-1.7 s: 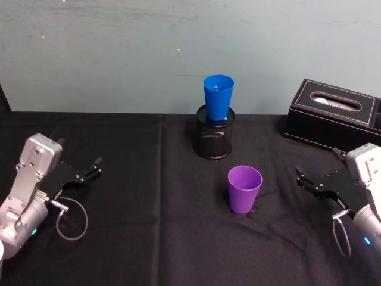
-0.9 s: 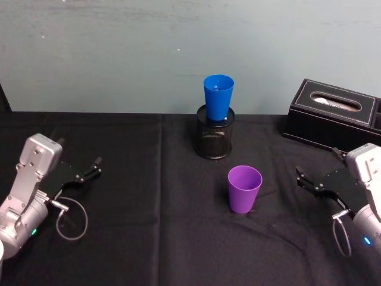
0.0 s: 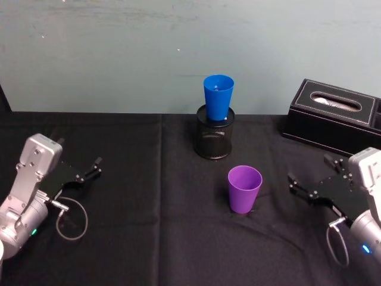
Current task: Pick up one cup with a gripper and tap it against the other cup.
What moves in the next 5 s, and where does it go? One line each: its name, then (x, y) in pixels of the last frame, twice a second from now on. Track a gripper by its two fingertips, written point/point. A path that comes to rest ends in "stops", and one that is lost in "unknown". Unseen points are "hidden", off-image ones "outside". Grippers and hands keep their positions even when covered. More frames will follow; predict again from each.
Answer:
purple plastic cup: (244, 188) (244, 188) (244, 188) (244, 188) (244, 188) (244, 188) (244, 188) (244, 188) (244, 188) (244, 188) (246, 178)
robot's right gripper: (290, 178)/(323, 160) (273, 198)/(305, 178) (251, 203)/(282, 183) (238, 203)/(268, 183) (233, 196)/(262, 177) (228, 192)/(257, 173) (227, 191)/(255, 173) (226, 193)/(254, 174) (229, 190)/(251, 175) (230, 189)/(251, 176) (231, 182)/(252, 168)

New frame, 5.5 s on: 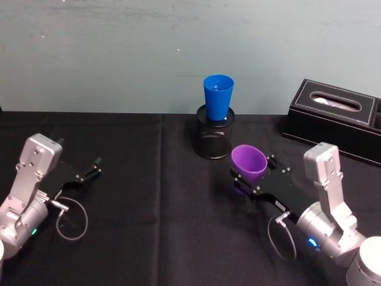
purple plastic cup: (248, 169) (247, 152) (247, 136) (243, 124) (240, 113) (237, 104) (235, 101) (234, 100) (237, 103) (239, 106) (243, 110)
robot's right gripper: (233, 170)/(255, 156) (233, 152)/(255, 139) (232, 137)/(255, 124) (227, 119)/(249, 107) (223, 109)/(245, 96) (222, 105)/(244, 92) (220, 101)/(241, 89) (220, 100)/(241, 87) (220, 100)/(242, 87) (224, 105)/(245, 93) (230, 112)/(252, 99)

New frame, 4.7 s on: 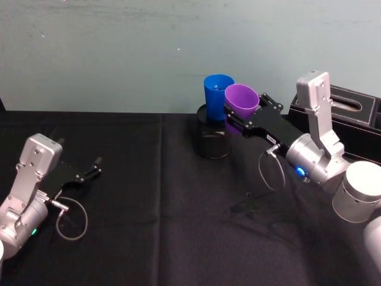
purple plastic cup: (240, 107) (245, 112) (245, 112) (245, 111) (245, 111) (245, 111) (245, 111) (245, 111) (250, 113) (257, 122) (261, 142)
robot's right gripper: (226, 108)/(247, 95) (230, 112)/(252, 99) (230, 112)/(252, 99) (230, 112)/(251, 99) (230, 112)/(251, 99) (230, 112)/(251, 99) (230, 112)/(251, 99) (230, 112)/(252, 99) (233, 114)/(255, 101) (242, 122)/(263, 111) (245, 142)/(267, 129)

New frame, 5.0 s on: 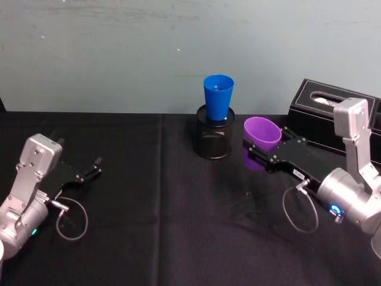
purple plastic cup: (261, 142) (257, 161) (255, 165) (255, 166) (253, 170) (250, 177) (246, 185) (245, 190) stops
robot's right gripper: (245, 142)/(267, 129) (242, 161)/(263, 148) (239, 167)/(260, 153) (240, 166)/(260, 153) (239, 170)/(259, 157) (236, 177)/(256, 163) (232, 187)/(251, 173) (231, 192)/(250, 177) (231, 192)/(250, 177) (228, 195)/(254, 175) (228, 192)/(255, 172)

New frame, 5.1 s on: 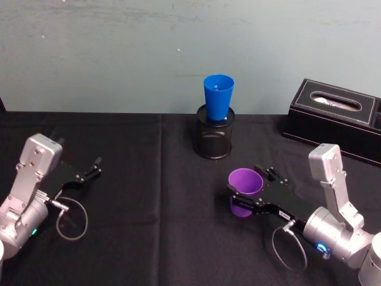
robot's right gripper: (228, 190)/(254, 170) (230, 178)/(257, 159) (241, 168)/(271, 151) (265, 159)/(297, 147) (275, 159)/(308, 149) (276, 163)/(308, 154) stops

